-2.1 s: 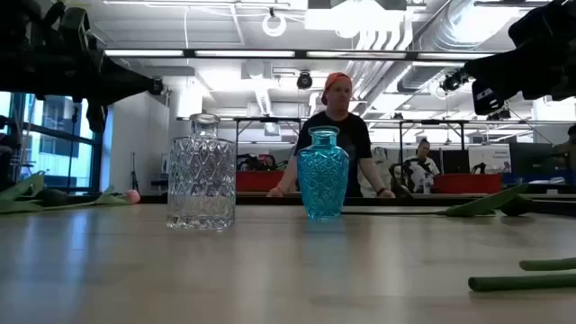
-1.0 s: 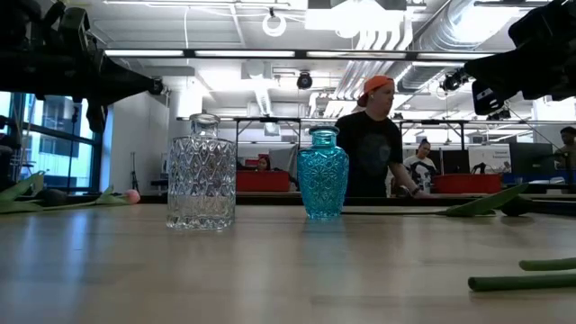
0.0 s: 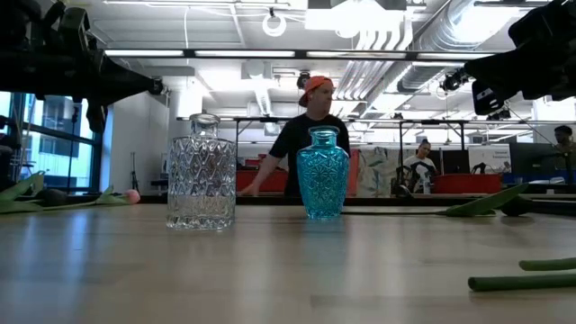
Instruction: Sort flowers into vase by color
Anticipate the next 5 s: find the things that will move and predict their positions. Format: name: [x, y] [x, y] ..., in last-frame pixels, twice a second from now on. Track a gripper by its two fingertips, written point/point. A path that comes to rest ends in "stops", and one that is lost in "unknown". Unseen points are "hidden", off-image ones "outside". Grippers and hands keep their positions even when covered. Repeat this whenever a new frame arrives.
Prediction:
dark purple tulip: [468, 206] [468, 206] [468, 206] [468, 206] [468, 206] [468, 206] [468, 206] [468, 206] [472, 157] [411, 92] [349, 27]
robot's left gripper: [154, 84]/[154, 84] [154, 85]/[154, 85] [154, 85]/[154, 85] [154, 85]/[154, 85] [154, 84]/[154, 84] [154, 84]/[154, 84] [154, 84]/[154, 84] [154, 75]/[154, 75] [142, 23]/[142, 23] [211, 10]/[212, 9] outside
robot's right gripper: [466, 68]/[466, 68] [466, 68]/[466, 68] [466, 35]/[466, 35] [456, 9]/[456, 9] [381, 47]/[381, 47] [446, 147]/[443, 153] [447, 205]/[437, 205] [452, 219]/[451, 219] [438, 153]/[438, 153] [352, 46]/[352, 46] [329, 9]/[329, 9]

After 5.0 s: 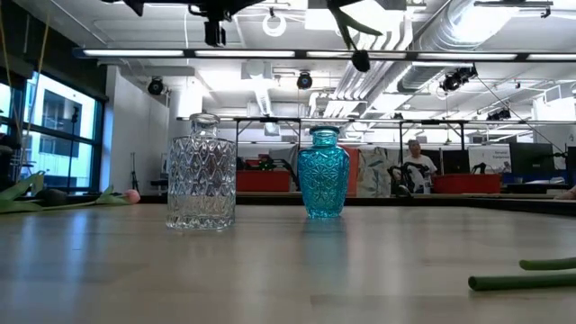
dark purple tulip: [349, 27] [332, 9] [314, 8] [319, 5] [303, 10] [279, 25] [302, 32] [321, 37] [341, 45] [346, 65] [383, 96]
robot's left gripper: outside outside outside outside outside [267, 25]/[267, 25] [310, 39]/[310, 39] [318, 41]/[318, 41] [344, 61]/[344, 61] [345, 78]/[347, 76] [328, 81]/[334, 71]
robot's right gripper: [329, 9]/[329, 9] outside outside outside outside outside outside outside stops

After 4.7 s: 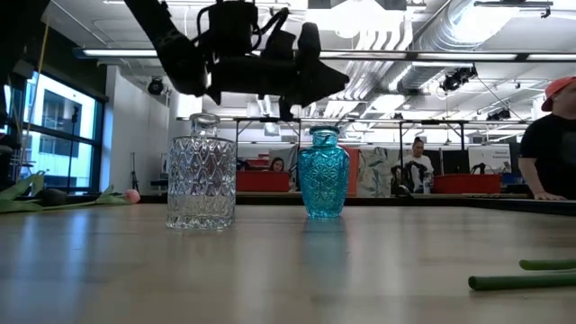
dark purple tulip: [371, 95] [392, 97] [393, 96] [394, 96] [394, 96] [380, 92] [378, 97] [374, 99] [360, 95] [347, 91] [346, 94]
robot's left gripper: [344, 85]/[347, 79] [313, 68]/[319, 59] [258, 58]/[262, 50] [254, 60]/[259, 50] [254, 61]/[259, 50] [254, 60]/[259, 50] [254, 60]/[259, 49] [253, 61]/[259, 50] [252, 62]/[258, 52] [252, 62]/[258, 52] [235, 12]/outside
robot's right gripper: outside outside [435, 38]/[437, 42] [477, 142]/[477, 142] [465, 132]/[465, 132] [416, 95]/[416, 95] [406, 100]/[406, 100] [397, 129]/[397, 129] [368, 98]/[368, 98] [353, 68]/[353, 68] [361, 74]/[361, 74]

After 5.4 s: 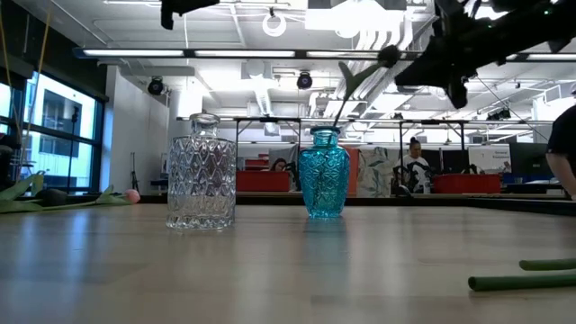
dark purple tulip: [524, 283] [524, 283] [524, 283] [524, 283] [524, 283] [524, 283] [524, 283] [524, 283] [530, 285] [540, 290] hidden
robot's left gripper: outside [222, 12]/outside [222, 12]/outside [225, 14]/[230, 0] [248, 8]/outside [265, 26]/[267, 8] [258, 31]/[261, 11] [249, 49]/[252, 31] [244, 44]/[247, 23] outside outside
robot's right gripper: [395, 82]/[395, 82] [432, 56]/[432, 56] [510, 2]/[510, 2] outside outside outside outside outside outside outside outside

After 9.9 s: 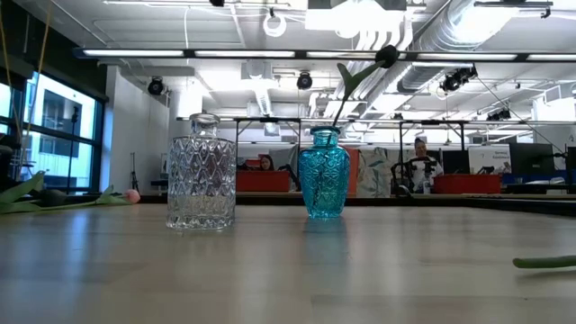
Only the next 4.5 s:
dark purple tulip: hidden [300, 43] [300, 43] [307, 54] [303, 78] [301, 92] stops
robot's left gripper: outside outside [301, 25]/[301, 25] [311, 44]/[311, 44] [308, 77]/[311, 64] [231, 86]/[235, 74] [60, 155]/[61, 155] outside outside outside

